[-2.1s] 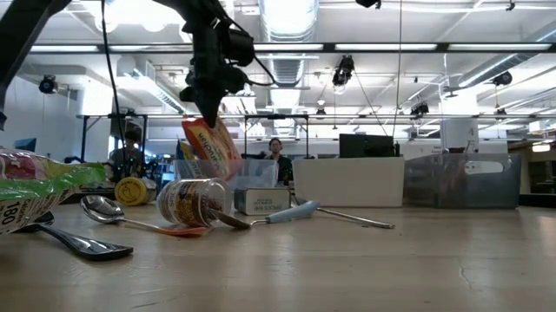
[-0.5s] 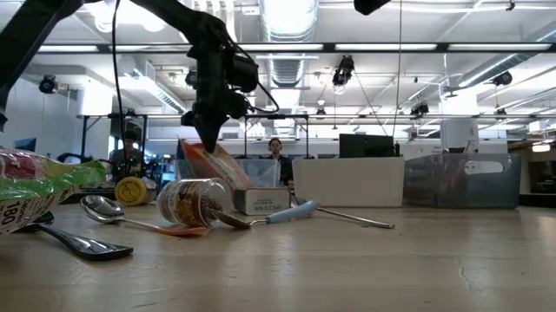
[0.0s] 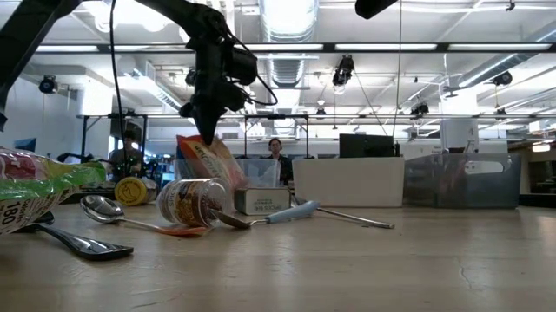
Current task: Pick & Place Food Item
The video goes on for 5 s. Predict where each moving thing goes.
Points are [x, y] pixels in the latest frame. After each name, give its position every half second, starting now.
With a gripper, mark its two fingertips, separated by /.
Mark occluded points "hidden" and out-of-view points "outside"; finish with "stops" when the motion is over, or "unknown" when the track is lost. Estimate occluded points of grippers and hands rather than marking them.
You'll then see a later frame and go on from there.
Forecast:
robot's left gripper: [206, 142]/[206, 142] [206, 143]/[206, 143] [204, 143]/[207, 143] [202, 144]/[209, 143] [195, 133]/[206, 131] [185, 116]/[200, 114] [164, 120]/[180, 119] [153, 145]/[171, 144] [136, 170]/[155, 171] [132, 183]/[152, 183] [131, 192]/[150, 192]

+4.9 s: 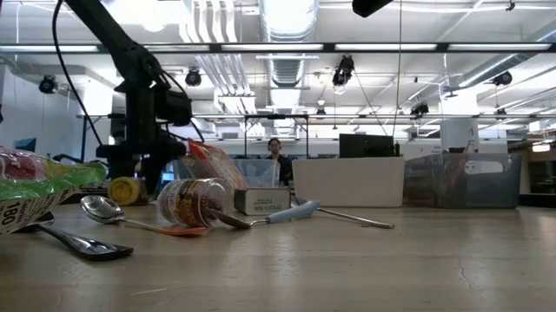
spice jar with yellow lid: [132, 191] [129, 189] [134, 174] [143, 137] [153, 110] hidden hidden hidden hidden hidden hidden
robot's left gripper: [131, 191]/[151, 192] [136, 191]/[147, 192] [140, 176]/[150, 176] [149, 139]/[159, 135] [161, 110]/[168, 101] [178, 86]/[183, 73] [222, 21]/outside outside outside outside outside
robot's right gripper: [359, 15]/[359, 16] [358, 15]/[359, 16] [356, 12]/[356, 13] outside outside outside [247, 1]/[248, 2] outside outside outside outside

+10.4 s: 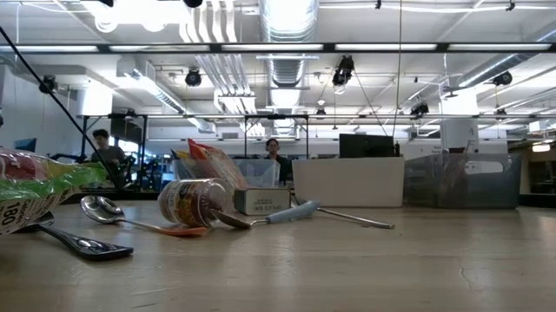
robot's left gripper: outside outside outside outside outside outside outside outside [204, 12]/outside outside outside

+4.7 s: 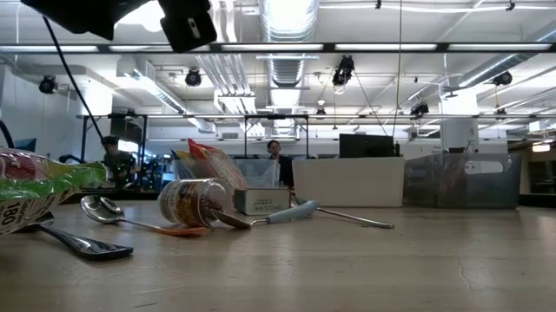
robot's left gripper: outside outside outside [176, 40]/[166, 17] [181, 58]/[170, 37] outside outside outside outside outside outside
robot's right gripper: outside outside outside outside outside outside outside outside outside outside [332, 37]/[349, 41]

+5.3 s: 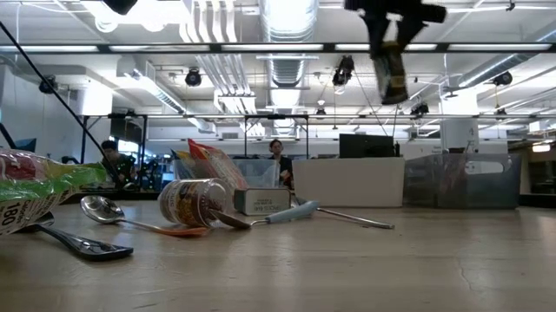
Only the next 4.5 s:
spice jar with yellow lid: [390, 73] [423, 122] [434, 146] [427, 163] [424, 171] stops
robot's right gripper: [372, 58]/[391, 60] [408, 105]/[429, 109] [419, 131]/[440, 135] [411, 151]/[432, 151] [410, 159]/[432, 159] [408, 162]/[436, 162] [408, 141]/[436, 146] [413, 123]/[439, 132] [391, 87]/[413, 102] [364, 148]/[390, 145]

